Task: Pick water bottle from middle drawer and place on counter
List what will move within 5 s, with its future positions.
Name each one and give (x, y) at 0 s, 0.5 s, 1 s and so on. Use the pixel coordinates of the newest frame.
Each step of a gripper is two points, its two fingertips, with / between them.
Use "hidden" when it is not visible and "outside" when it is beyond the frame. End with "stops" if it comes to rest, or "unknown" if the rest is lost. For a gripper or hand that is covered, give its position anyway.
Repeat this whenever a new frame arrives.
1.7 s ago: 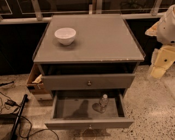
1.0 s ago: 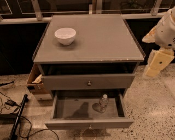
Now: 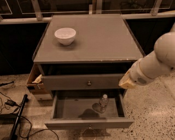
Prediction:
robot gripper with yellow fingers: (119, 86)/(122, 80) (119, 84)/(121, 78) (119, 88)/(121, 83) (120, 95)/(122, 90) (119, 101)/(121, 97) (118, 104)/(120, 100) (117, 106)/(119, 102) (116, 108)/(118, 102) (112, 113)/(117, 100) (108, 115)/(115, 98) (106, 114)/(113, 98)

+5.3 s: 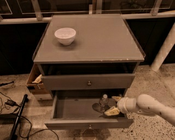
clear plastic water bottle: (103, 104) (103, 104) (103, 104) (103, 104) (103, 104) (103, 104) (103, 104) (104, 101) (106, 93) (107, 82) (108, 71)
robot gripper with yellow fingers: (105, 113)/(112, 97) (103, 112)/(110, 96) (100, 112)/(107, 95) (98, 110)/(104, 94) (97, 108)/(102, 96) (97, 106)/(102, 97) (98, 105)/(102, 97) (99, 102)/(103, 94) (100, 95)/(104, 85) (101, 84)/(106, 73) (102, 73)/(107, 61)

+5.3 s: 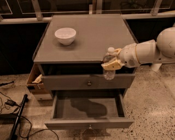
clear plastic water bottle: (109, 64) (110, 62) (112, 53) (115, 40) (113, 30) (111, 33) (109, 39) stops
robot gripper with yellow fingers: (102, 66)/(108, 54) (102, 64)/(108, 52) (104, 54)/(110, 44) (106, 39)/(110, 33) (105, 29)/(109, 23) (103, 31)/(108, 26) (101, 37)/(106, 31) (101, 37)/(105, 31) stops

